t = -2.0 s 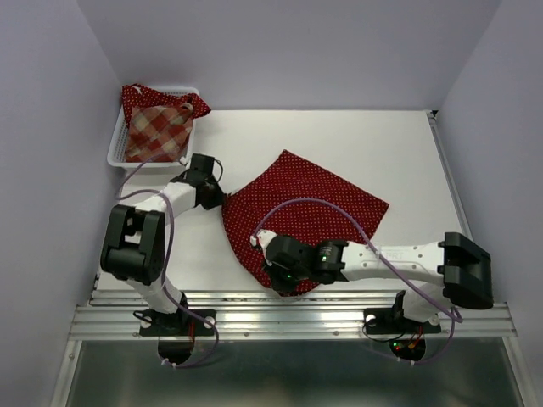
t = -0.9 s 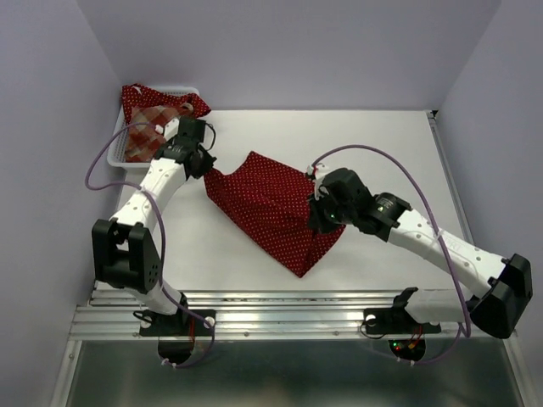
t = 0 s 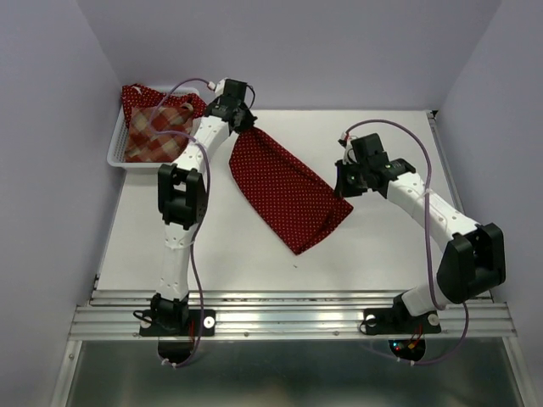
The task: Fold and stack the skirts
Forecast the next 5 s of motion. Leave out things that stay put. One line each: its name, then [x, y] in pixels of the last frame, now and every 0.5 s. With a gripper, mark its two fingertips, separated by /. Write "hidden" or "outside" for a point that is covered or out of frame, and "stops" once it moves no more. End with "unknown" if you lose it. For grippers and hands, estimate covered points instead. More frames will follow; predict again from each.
red polka-dot skirt: [287, 192] [290, 195] [291, 194] [292, 194] [293, 196] [294, 201] [295, 206] [296, 210] [295, 210] [294, 210] [289, 211]
robot's left gripper: [250, 125]/[250, 125] [266, 138]/[266, 138] [264, 136]/[285, 127] [263, 108]/[287, 101] [257, 165]/[280, 161] [240, 204]/[263, 196] [253, 228]/[277, 217] [231, 205]/[256, 193] [217, 221]/[240, 209] [235, 217]/[237, 216] [232, 209]/[232, 209]
robot's right gripper: [334, 194]/[334, 194] [341, 202]/[341, 202] [343, 196]/[357, 197] [319, 182]/[341, 186] [317, 206]/[338, 211] [315, 190]/[335, 186] [316, 190]/[331, 180] [295, 189]/[312, 181] [281, 213]/[283, 212] [285, 219]/[285, 219] [277, 222]/[277, 222]

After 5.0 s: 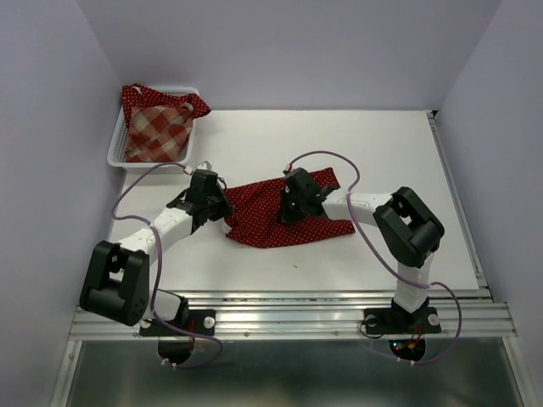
red polka-dot skirt: [289, 211] [279, 224] [277, 225] [275, 225] [277, 225] [281, 226] [287, 223] [300, 226] stops
robot's left gripper: [231, 209]/[231, 209] [222, 206]/[222, 206] [207, 222]/[227, 212] [198, 236]/[222, 224] [219, 220]/[219, 220] [224, 216]/[224, 216] [239, 199]/[239, 199] [269, 194]/[269, 194] [285, 195]/[285, 195] stops
robot's right gripper: [277, 222]/[277, 222] [257, 238]/[257, 238] [257, 235]/[258, 235] [260, 237]/[260, 237] [261, 237]/[261, 237] [266, 224]/[266, 224] [298, 223]/[299, 223] [305, 224]/[305, 224] [287, 223]/[288, 223] [272, 228]/[272, 228] [293, 210]/[294, 210]

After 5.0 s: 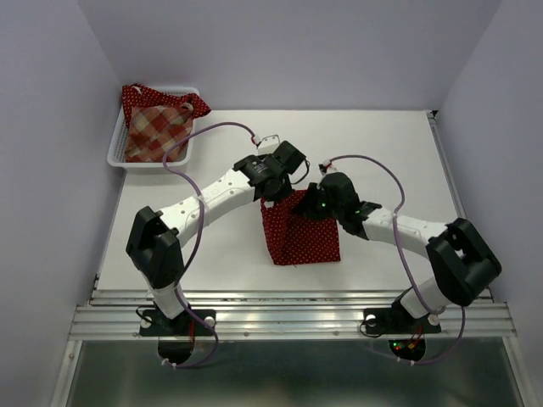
red polka-dot skirt: [301, 227] [301, 226] [302, 226] [303, 226] [305, 226] [306, 224] [307, 223] [310, 222] [318, 223] stops
robot's left gripper: [282, 194]/[282, 194] [287, 192]/[287, 192] [307, 193]/[307, 193] [309, 200]/[309, 200] [312, 198]/[339, 191] [310, 185]/[339, 179] [286, 173]/[312, 168] [285, 196]/[309, 190] [284, 242]/[308, 232] [270, 221]/[295, 209] [261, 224]/[287, 213]
robot's right gripper: [294, 210]/[294, 210] [323, 225]/[324, 225] [321, 223]/[321, 223] [321, 224]/[322, 224] [341, 221]/[346, 223] [338, 206]/[365, 211] [302, 228]/[325, 230] [314, 221]/[337, 229] [321, 186]/[344, 191] [340, 205]/[366, 211] [334, 221]/[354, 223]

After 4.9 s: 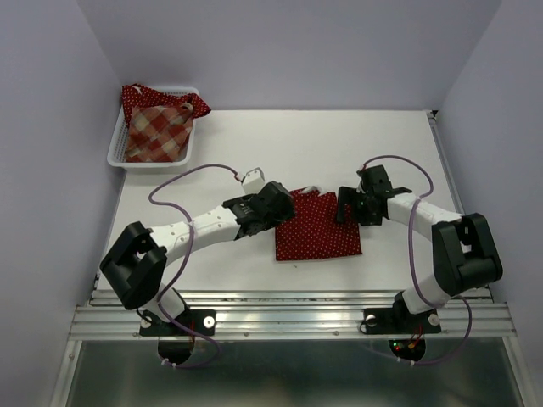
red polka-dot skirt: [317, 226] [317, 220] [359, 162] [398, 136] stops
red plaid skirt: [158, 133] [158, 133] [158, 133] [158, 133] [158, 133] [158, 133] [158, 133] [158, 133] [157, 133] [167, 132] [222, 137]
robot's left gripper: [263, 223]/[289, 212] [247, 218]/[271, 205] [219, 186]/[246, 174] [201, 162]/[227, 148] [188, 149]/[214, 135] [178, 151]/[205, 147] [170, 150]/[197, 147] [159, 133]/[187, 133] [170, 148]/[174, 147] [144, 105]/[144, 105] [193, 32]/[193, 32]
robot's right gripper: [333, 221]/[358, 224] [345, 211]/[345, 211] [384, 156]/[384, 156] [423, 140]/[423, 140] [414, 122]/[432, 124] [399, 90]/[427, 94] [367, 120]/[392, 122] [370, 125]/[396, 128] [370, 130]/[395, 135] [364, 147]/[388, 153] [359, 153]/[379, 158]

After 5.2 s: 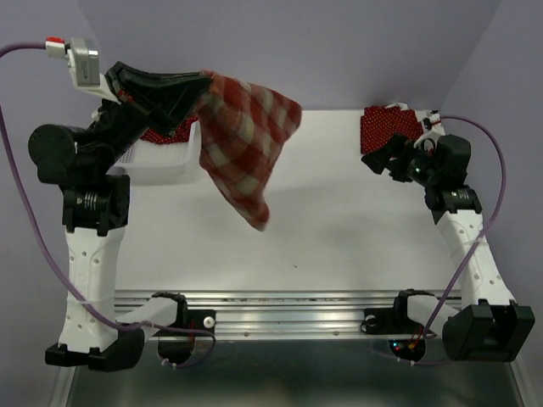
red plaid skirt: [244, 139] [277, 206] [271, 230] [271, 229] [272, 224] [281, 208] [284, 209] [284, 209] [284, 209] [286, 209] [292, 212]
robot's left gripper: [210, 70]/[210, 70] [230, 134]/[233, 133] [203, 176]/[228, 165] [210, 249]/[232, 234] [219, 251]/[229, 244] [223, 251]/[232, 244] [214, 232]/[236, 218] [195, 190]/[218, 176] [207, 190]/[223, 182] [212, 180]/[224, 173] [221, 188]/[227, 185]
robot's right gripper: [362, 157]/[382, 162] [365, 167]/[387, 175] [335, 203]/[357, 204] [301, 263]/[324, 256] [304, 236]/[304, 236] [325, 199]/[325, 199] [323, 202]/[349, 202] [260, 264]/[281, 245] [253, 264]/[268, 249] [266, 254]/[266, 254] [282, 260]/[282, 260]

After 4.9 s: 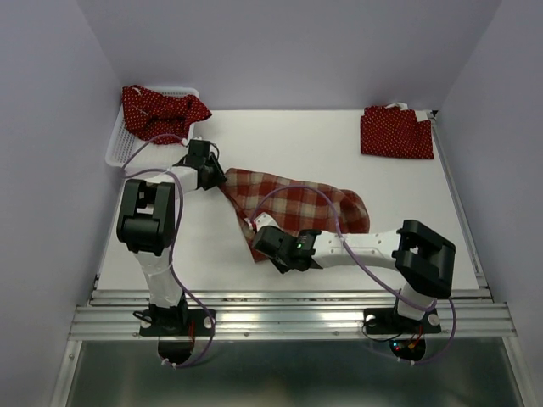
red plaid skirt: [294, 212] [283, 213] [247, 201] [268, 166] [295, 88] [300, 185] [300, 199] [298, 201] [294, 210] stops
robot's left gripper: [218, 184]/[226, 180] [224, 190]/[224, 190] [188, 143]/[188, 143] [218, 96]/[218, 96] [217, 75]/[217, 75] [213, 210]/[236, 197] [231, 199]/[255, 188] [245, 214]/[269, 206] [228, 227]/[252, 217] [213, 222]/[238, 208] [273, 232]/[302, 234]
robot's right gripper: [282, 259]/[282, 259] [286, 250]/[286, 250] [311, 210]/[311, 210] [343, 118]/[343, 118] [356, 109]/[357, 108] [333, 212]/[348, 185] [326, 188]/[350, 185] [325, 229]/[349, 232] [318, 251]/[341, 251] [329, 226]/[354, 225] [352, 210]/[379, 221]

